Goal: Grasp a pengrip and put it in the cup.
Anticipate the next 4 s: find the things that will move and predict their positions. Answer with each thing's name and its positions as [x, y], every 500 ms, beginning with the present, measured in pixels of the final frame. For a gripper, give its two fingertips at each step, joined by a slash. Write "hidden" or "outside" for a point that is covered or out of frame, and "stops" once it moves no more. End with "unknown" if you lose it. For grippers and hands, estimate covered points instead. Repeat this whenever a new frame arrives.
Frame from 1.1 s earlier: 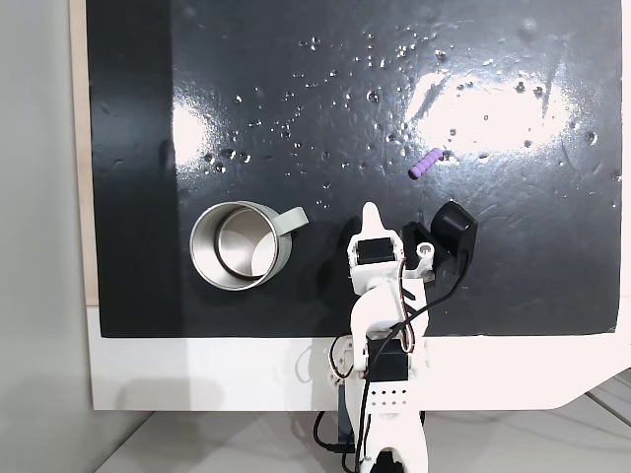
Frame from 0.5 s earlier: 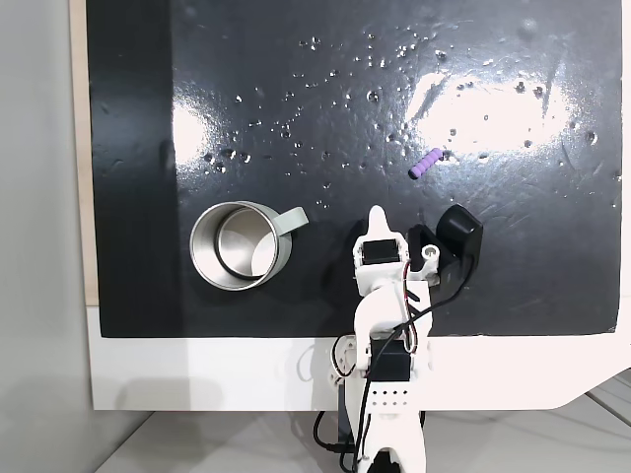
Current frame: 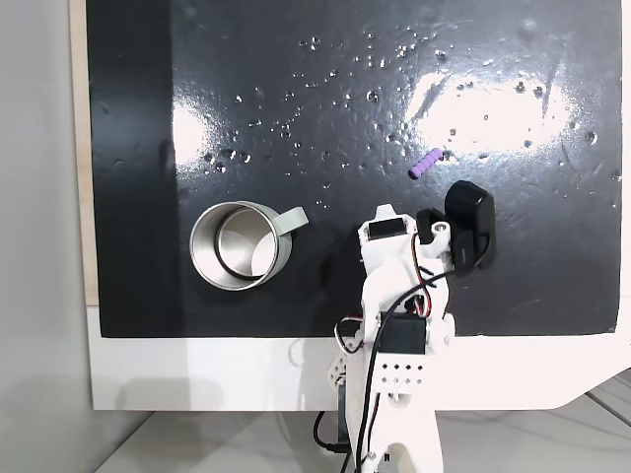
purple pen grip: [426, 164] [426, 164] [426, 164] hidden hidden hidden hidden [287, 192] hidden
gripper: [391, 211]/[391, 211] [399, 201]/[399, 201] [417, 189]/[411, 175] [431, 175]/[419, 150] [439, 169]/[427, 144] [434, 175]/[433, 173] [366, 169]/[364, 167] [266, 197]/[265, 196] [222, 231]/[220, 230]

